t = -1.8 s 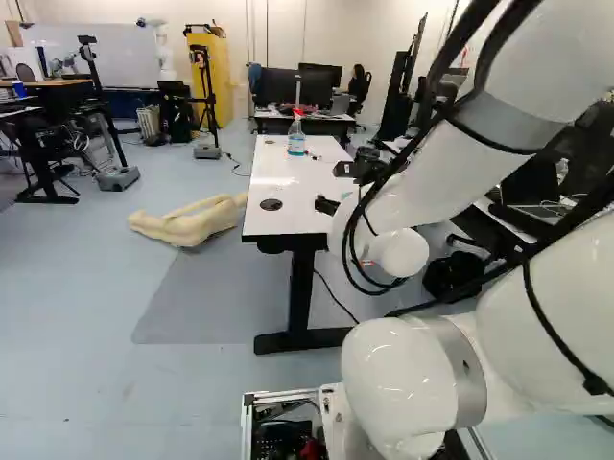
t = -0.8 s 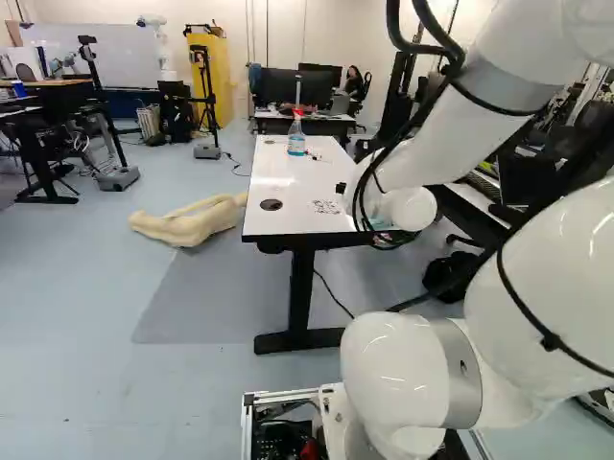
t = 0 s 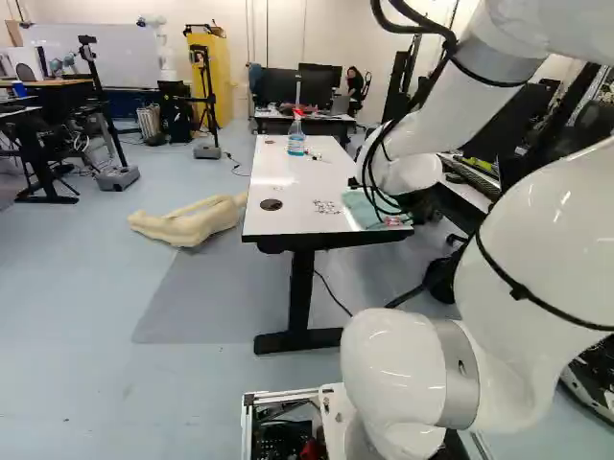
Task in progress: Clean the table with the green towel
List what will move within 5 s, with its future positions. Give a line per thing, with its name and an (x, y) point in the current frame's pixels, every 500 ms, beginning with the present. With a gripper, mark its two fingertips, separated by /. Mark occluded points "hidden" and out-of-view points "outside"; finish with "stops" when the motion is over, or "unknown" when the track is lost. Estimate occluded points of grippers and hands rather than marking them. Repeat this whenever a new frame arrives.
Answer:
green towel: (375, 210) (375, 210) (375, 210) (375, 210) (375, 210) (375, 209) (375, 208) (374, 206) (369, 198) (354, 190) (340, 187)
robot's right gripper: (355, 187)/(395, 192) (359, 187)/(397, 193) (360, 185)/(398, 190) (359, 192)/(395, 197) (357, 200)/(393, 206) (361, 202)/(387, 206) (373, 205)/(374, 205) (375, 198)/(376, 198) (369, 188)/(371, 188) (355, 179)/(357, 179) (341, 177)/(342, 177)

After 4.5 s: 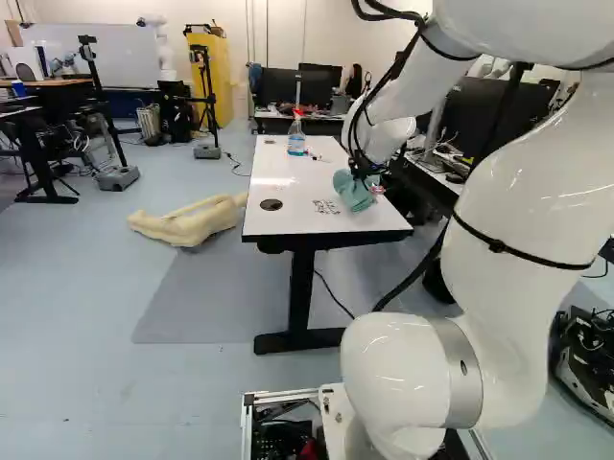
green towel: (354, 190) (340, 187) (339, 194) (339, 200) (339, 202) (339, 203) (332, 203) (320, 204) (316, 209) (325, 215) (338, 216)
robot's right gripper: (355, 179)/(357, 179) (341, 177)/(342, 177) (340, 182)/(341, 182) (338, 191)/(339, 191) (338, 196)/(339, 196) (338, 201)/(339, 202) (328, 200)/(330, 200) (316, 201)/(317, 201) (312, 206)/(313, 206) (323, 211)/(324, 211) (337, 213)/(339, 213)

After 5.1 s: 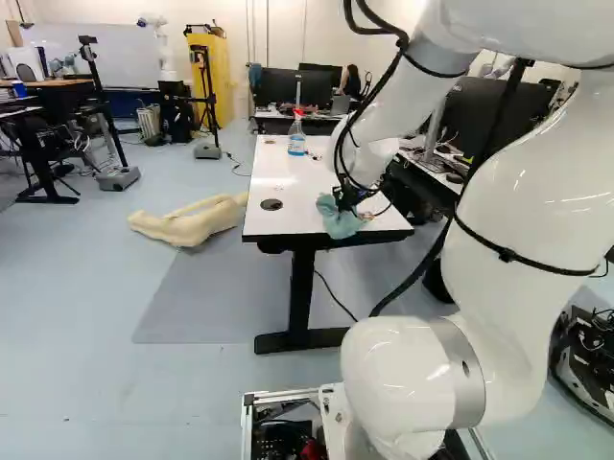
green towel: (341, 216) (342, 210) (338, 206) (326, 204) (317, 206) (318, 212) (325, 217) (340, 213) (339, 207) (326, 207) (313, 206)
robot's right gripper: (340, 213)/(341, 213) (346, 208)/(347, 208) (336, 201)/(337, 201) (323, 199)/(324, 199) (312, 201)/(313, 201) (314, 208)/(315, 208) (325, 212)/(326, 212) (338, 210)/(339, 210) (335, 204)/(336, 204) (322, 200)/(323, 200) (310, 202)/(311, 202)

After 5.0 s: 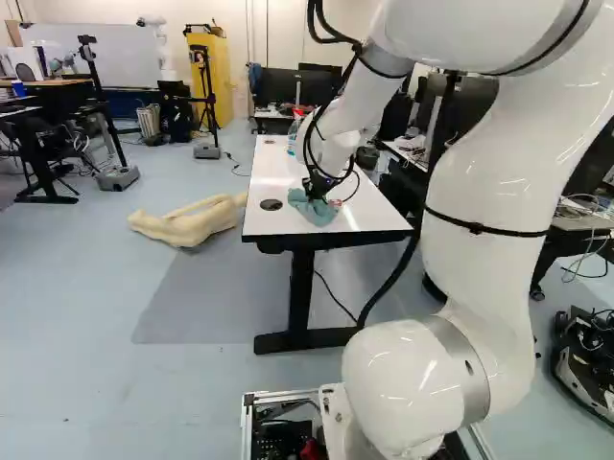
green towel: (313, 206) (312, 207) (313, 205) (315, 210) (318, 216) (322, 218) (325, 217) (327, 217) (322, 203) (310, 196) (298, 191)
robot's right gripper: (310, 202)/(311, 202) (310, 200)/(311, 200) (312, 193)/(313, 193) (314, 197)/(315, 196) (317, 203)/(318, 203) (321, 203)/(322, 203) (323, 203)/(325, 203) (327, 202)/(328, 202) (322, 190)/(323, 190) (309, 184)/(310, 184) (297, 179)/(298, 179)

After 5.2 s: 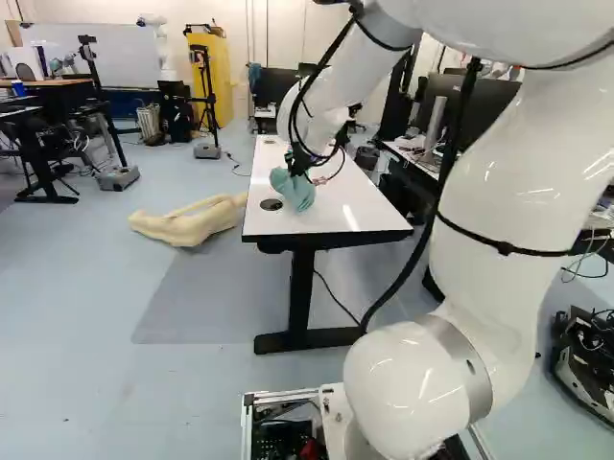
green towel: (293, 189) (284, 183) (277, 183) (275, 185) (276, 185) (276, 186) (274, 186) (270, 186) (265, 187) (268, 188) (276, 190)
robot's right gripper: (292, 177)/(293, 177) (284, 171)/(285, 171) (276, 173)/(278, 173) (275, 178)/(276, 178) (275, 184)/(276, 184) (275, 185)/(276, 185) (275, 182)/(276, 182) (267, 180)/(268, 180) (261, 183)/(262, 183) (264, 188)/(265, 188) (276, 189)/(277, 189)

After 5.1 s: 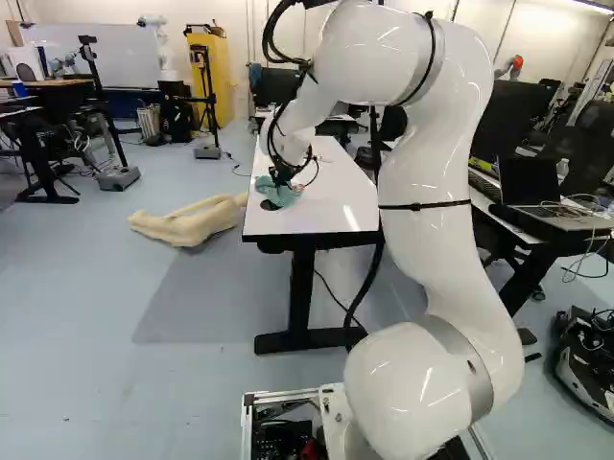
green towel: (278, 191) (274, 187) (271, 183) (268, 188) (273, 192) (281, 194) (289, 196) (291, 202) (292, 208) (293, 213) (293, 213)
robot's right gripper: (278, 189)/(279, 188) (279, 184)/(280, 184) (269, 181)/(270, 181) (265, 185)/(266, 185) (273, 189)/(274, 189) (284, 190)/(285, 190) (288, 185)/(289, 185) (290, 191)/(291, 191) (291, 198)/(292, 198) stops

